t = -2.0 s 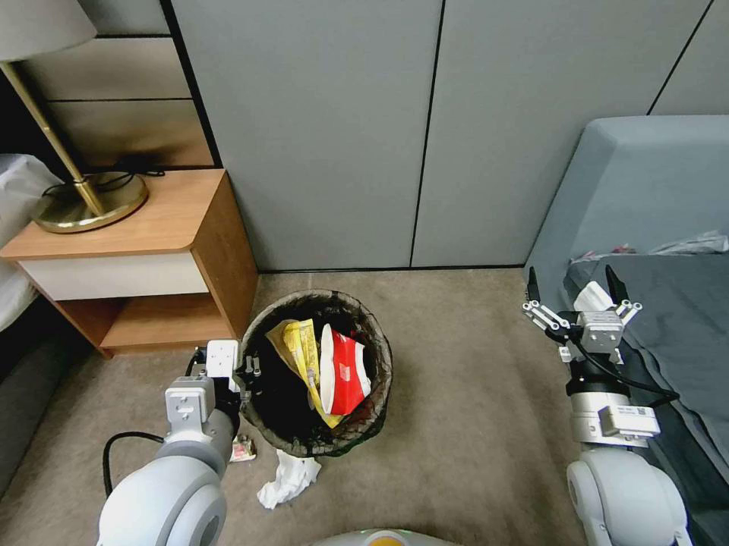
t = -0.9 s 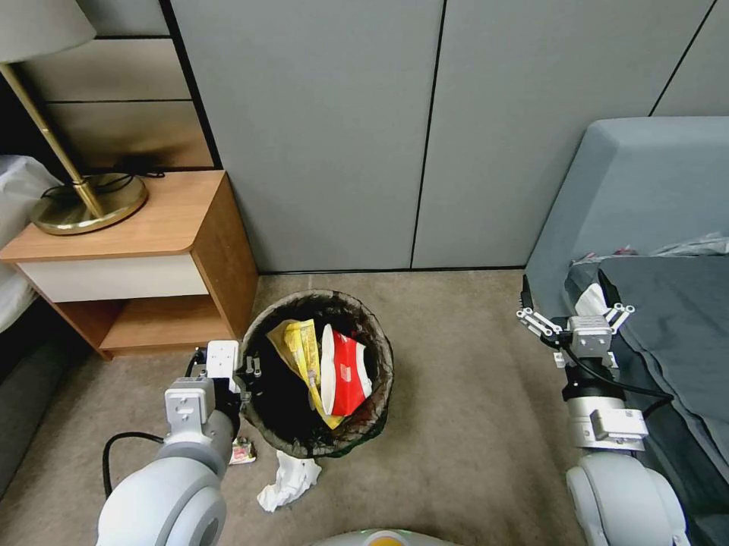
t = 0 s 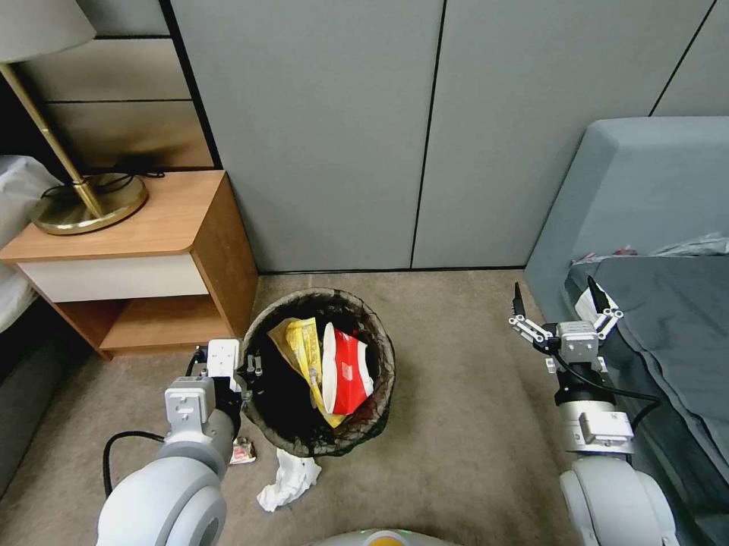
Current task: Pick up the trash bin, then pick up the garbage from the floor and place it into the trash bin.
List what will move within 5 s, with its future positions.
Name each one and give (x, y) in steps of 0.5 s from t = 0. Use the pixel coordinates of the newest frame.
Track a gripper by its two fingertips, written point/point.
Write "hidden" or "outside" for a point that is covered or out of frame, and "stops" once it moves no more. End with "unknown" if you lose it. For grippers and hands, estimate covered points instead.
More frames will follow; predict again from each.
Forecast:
crumpled white tissue: (289, 478) (293, 474) (318, 462) (339, 452) (350, 448) stops
silver and yellow snack wrapper: (243, 438) (245, 436) (257, 421) (264, 412) hidden hidden hidden hidden hidden hidden hidden
robot's right gripper: (589, 279)/(518, 285) (587, 281)/(516, 287) (584, 281)/(514, 288) (583, 281)/(513, 288) (579, 284)/(513, 287) (540, 319)/(494, 323) (513, 348)/(474, 351) (506, 357)/(468, 363) (484, 350)/(449, 359) (476, 348)/(443, 357) (472, 342)/(439, 351)

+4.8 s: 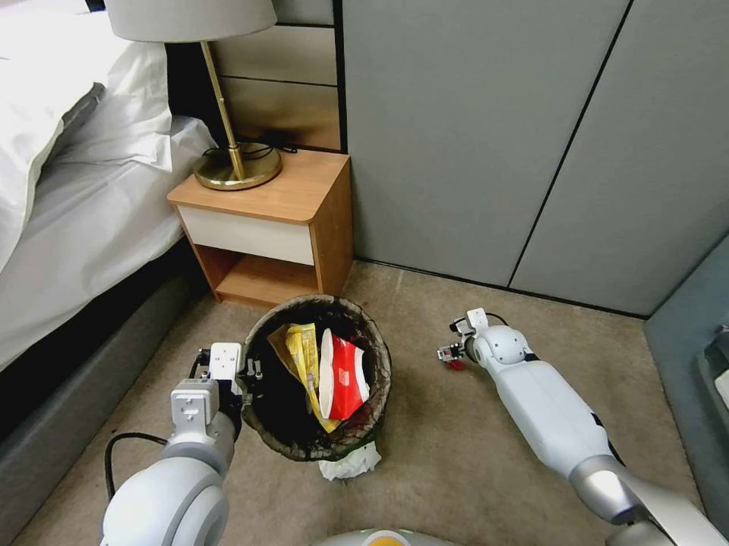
small red candy wrapper: (451, 361) (451, 361) (451, 361) (451, 361) (452, 361) (452, 361) (444, 309) (418, 255) (337, 283) (294, 341) (290, 372)
robot's right gripper: (473, 343)/(440, 351) (471, 346)/(438, 355) (468, 354)/(436, 363) (464, 356)/(440, 363) (454, 360)/(448, 362) (452, 362)/(451, 362) (451, 324)/(451, 324) (419, 243)/(418, 243) (343, 285)/(343, 286) (295, 351)/(295, 352) (297, 342)/(294, 353)

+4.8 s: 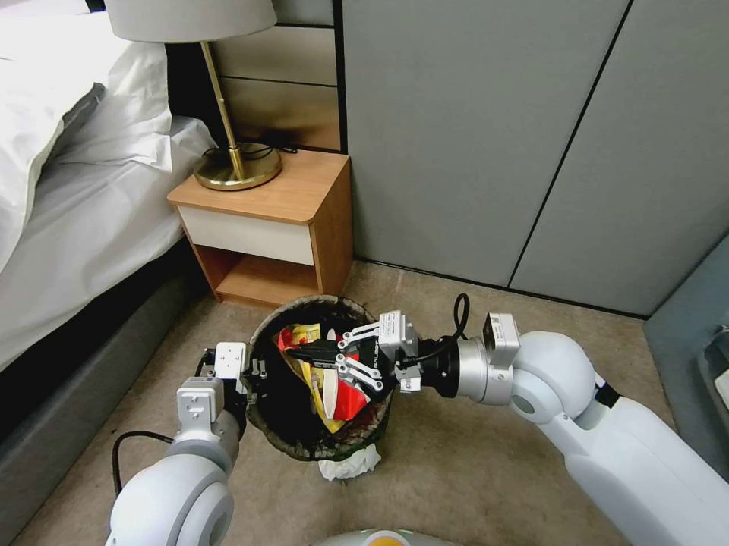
small red candy wrapper: (289, 346) (292, 411) (293, 424) stops
crumpled white tissue: (350, 448) (350, 448) (350, 448) (350, 448) (350, 448) (350, 448) (350, 448) (359, 446) (370, 444) (383, 443) (401, 444)
robot's right gripper: (294, 352)/(294, 352) (307, 322)/(296, 358) (332, 284)/(306, 349) (512, 161)/(456, 191) (727, 247)/(638, 239) (666, 288)/(589, 279) (655, 289)/(579, 281) (645, 288)/(571, 282) (634, 288)/(562, 283) stops

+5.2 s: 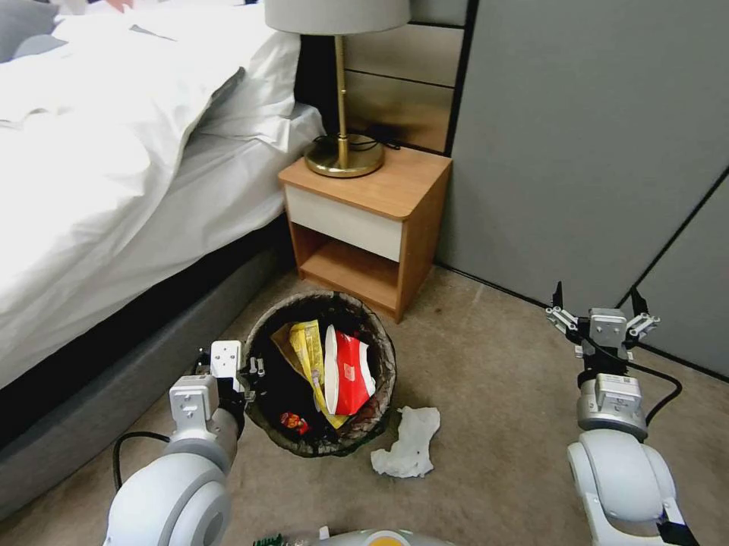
crumpled white tissue: (409, 445) (431, 450) (455, 458) (466, 462) (468, 463) (468, 463) (468, 463) (468, 463) (466, 463) (461, 462) (457, 461)
silver and yellow snack wrapper: hidden (383, 398) (403, 400) (414, 400) stops
robot's right gripper: (633, 288)/(561, 284) (633, 289)/(561, 285) (631, 288)/(560, 285) (608, 295)/(542, 292) (481, 355)/(442, 356) (471, 406)/(435, 403) (487, 426)/(451, 421) (494, 444)/(457, 437) (494, 452)/(458, 445) (485, 454)/(461, 450) (471, 448)/(468, 448)

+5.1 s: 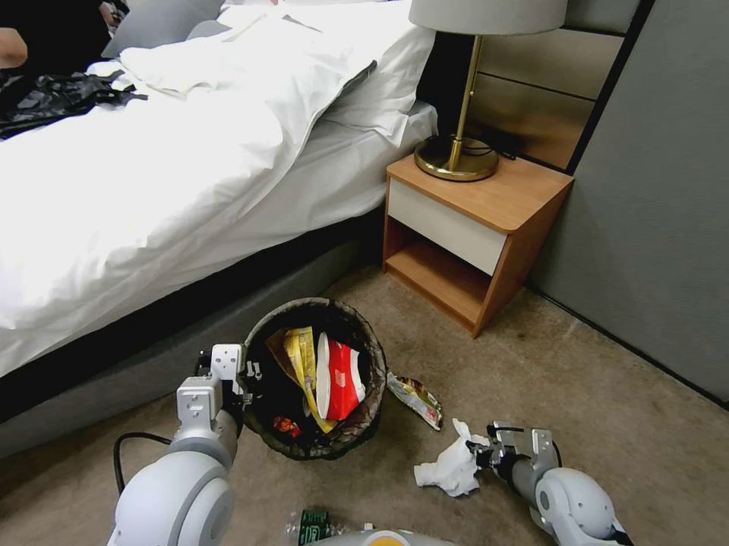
trash bin with black liner: (313, 379) (313, 377) (314, 377) (317, 377) (315, 378) (314, 379) (313, 379) (312, 379) (311, 375) (312, 364) (312, 374)
small red candy wrapper: (286, 427) (286, 425) (287, 424) (289, 424) (289, 426) (288, 427) (287, 427) (285, 428) (288, 424) (295, 415) (289, 406)
crumpled white tissue: (456, 461) (473, 424) (462, 376) (408, 311) (390, 330) (364, 336) (344, 340) (329, 351) (318, 355) (326, 347) (331, 387)
robot's right gripper: (469, 444)/(469, 444) (471, 425)/(471, 425) (504, 340)/(504, 340) (437, 278)/(437, 278) (403, 313)/(403, 313) (369, 305)/(369, 305) (336, 317)/(336, 318) (311, 322)/(311, 322) (315, 307)/(305, 319) (339, 304)/(315, 336) (355, 300)/(327, 338)

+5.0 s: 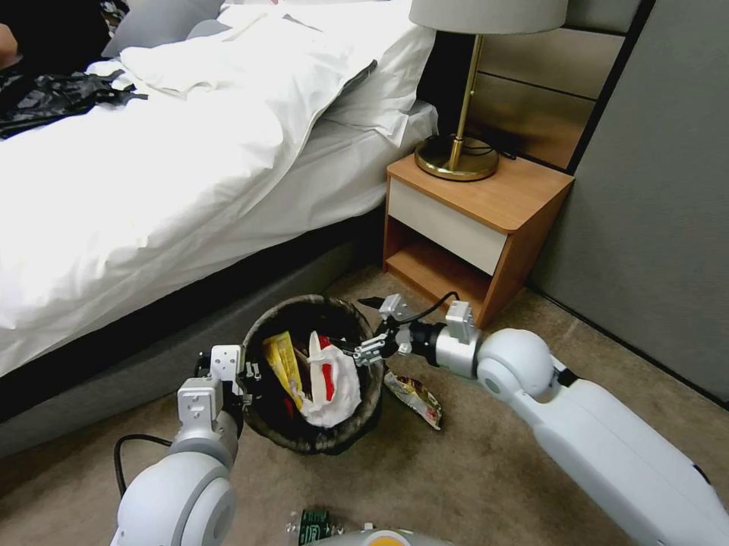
silver and yellow snack wrapper: (416, 400) (416, 400) (416, 400) (416, 400) (416, 400) (416, 400) (415, 400) (412, 399) (407, 405) stops
robot's right gripper: (355, 300)/(327, 338) (398, 267)/(365, 310) (491, 256)/(445, 287) (502, 306)/(456, 329) (483, 339)/(445, 358) (450, 369)/(417, 387) (431, 377)/(400, 397) (439, 395)/(409, 412) (421, 400)/(407, 409) (416, 406)/(416, 406) (427, 382)/(427, 382)

